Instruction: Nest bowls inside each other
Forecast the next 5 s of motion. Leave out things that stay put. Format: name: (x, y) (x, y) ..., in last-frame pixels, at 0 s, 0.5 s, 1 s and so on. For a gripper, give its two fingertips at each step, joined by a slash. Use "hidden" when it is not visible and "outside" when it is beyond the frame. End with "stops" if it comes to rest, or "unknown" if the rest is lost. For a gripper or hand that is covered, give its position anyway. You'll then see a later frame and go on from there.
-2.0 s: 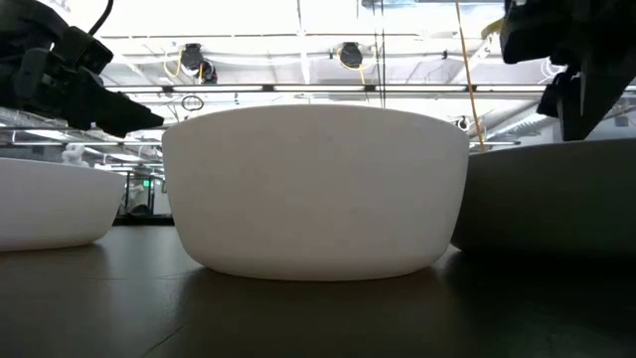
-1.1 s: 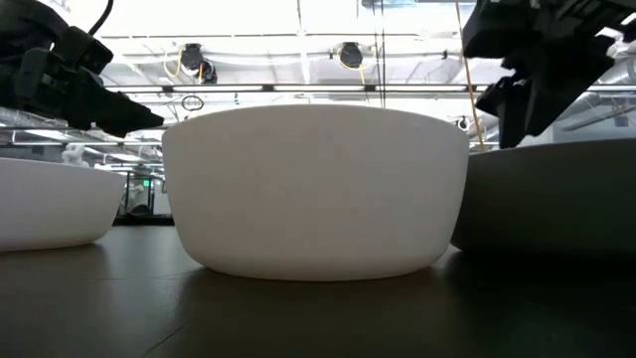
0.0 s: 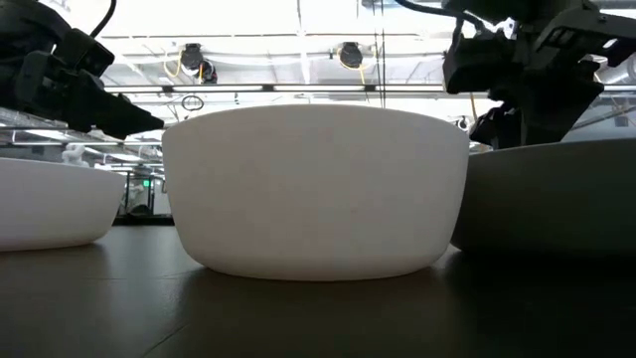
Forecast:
gray bowl: (596, 199) (596, 199) (596, 199) (596, 197) (591, 179) (576, 131) (555, 102) (534, 92) (545, 100) (546, 125) (488, 119)
right gripper: (513, 184)/(471, 136) (517, 187)/(479, 141) (513, 193)/(474, 145) (518, 202)/(497, 179) (519, 188)/(509, 176) (508, 143)/(500, 134) (498, 116)/(491, 108) (495, 105)/(489, 99) (512, 113)/(506, 107) (519, 133)/(512, 127) (474, 124)/(470, 121)

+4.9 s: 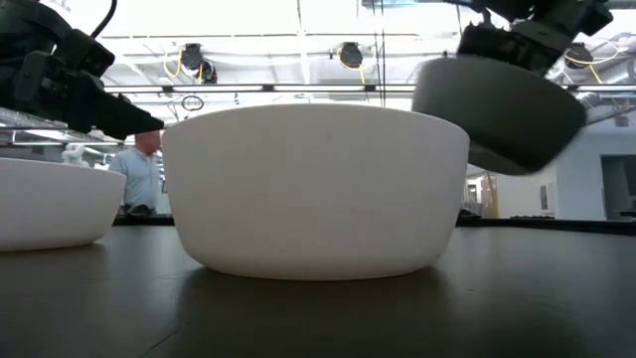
gray bowl: (496, 117) (456, 123) (420, 107) (377, 97) (343, 91) (318, 92) (305, 108) (305, 111) hidden hidden hidden
right gripper: (480, 123)/(475, 119) (452, 129)/(449, 126) (423, 116)/(421, 114) (380, 108)/(379, 106) (346, 102)/(345, 100) (320, 103)/(319, 101) (307, 118)/(306, 116) (307, 121)/(306, 119) (318, 137)/(317, 135) (343, 146)/(341, 143) (345, 148)/(343, 145)

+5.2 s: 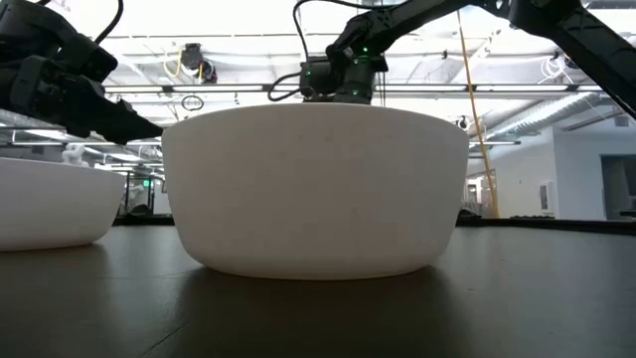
right gripper: (346, 149)/(344, 146) (348, 153)/(346, 149) (352, 153)/(346, 147) (352, 151)/(344, 145) (352, 150)/(343, 142) (350, 145)/(340, 137) (337, 130)/(331, 122) (324, 107)/(333, 103) (360, 101)/(386, 111) (377, 102)/(412, 115) (387, 106)/(424, 118)

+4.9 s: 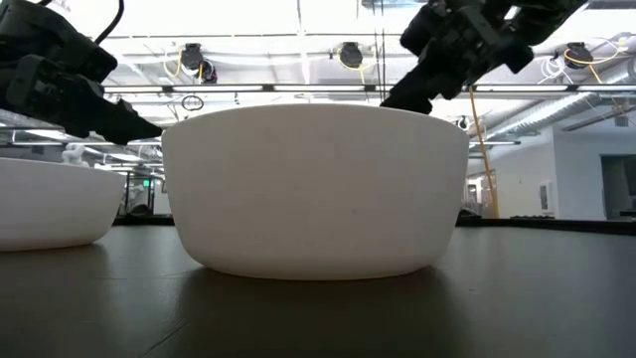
left gripper: (163, 132)/(121, 144) (163, 132)/(121, 144) (162, 132)/(121, 144) (162, 132)/(121, 144) (161, 131)/(121, 144) (163, 114)/(125, 135) (151, 67)/(119, 107) (130, 79)/(111, 98) (104, 128)/(101, 103) (65, 177)/(80, 130) (54, 183)/(74, 136)
right gripper: (381, 106)/(418, 116) (412, 106)/(448, 123) (443, 105)/(477, 130) (464, 107)/(498, 138) (474, 108)/(505, 143) (474, 109)/(505, 144) (475, 112)/(505, 146) (475, 113)/(505, 147) stops

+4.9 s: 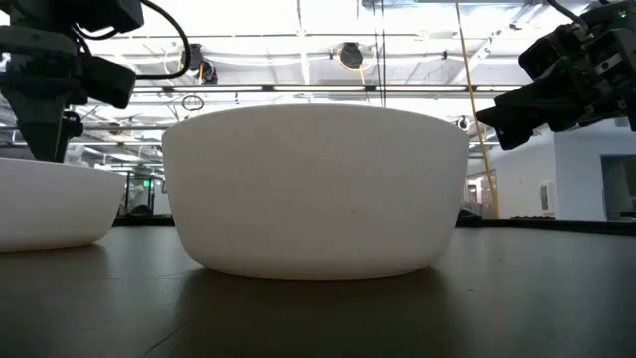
white bowl: (22, 204) (20, 174) (16, 185) (12, 197) (10, 204) (10, 204) (14, 203) (29, 183) (82, 113) (156, 60) (170, 60)
left gripper: (57, 184)/(77, 135) (42, 177)/(66, 141) (49, 173)/(71, 134) (56, 169)/(76, 127) (49, 174)/(74, 128) (39, 199)/(60, 160) (43, 208)/(55, 186) (61, 187)/(68, 173) (105, 121)/(108, 112) (157, 78)/(154, 80) (170, 78)/(164, 82)

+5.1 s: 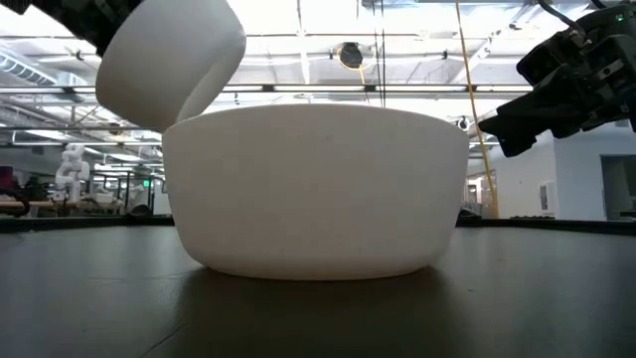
white bowl: (171, 62) (171, 92) (207, 50) (283, 38) (306, 63) (329, 89) (342, 112) hidden hidden hidden hidden
left gripper: (171, 80)/(165, 84) (174, 105)/(167, 109) (207, 80)/(200, 85) (283, 68)/(277, 72) (302, 87)/(297, 90) (321, 106)/(316, 109) (331, 125)/(327, 126) (310, 139)/(308, 138) (308, 150)/(307, 147) (308, 155)/(307, 150) (299, 146)/(303, 139)

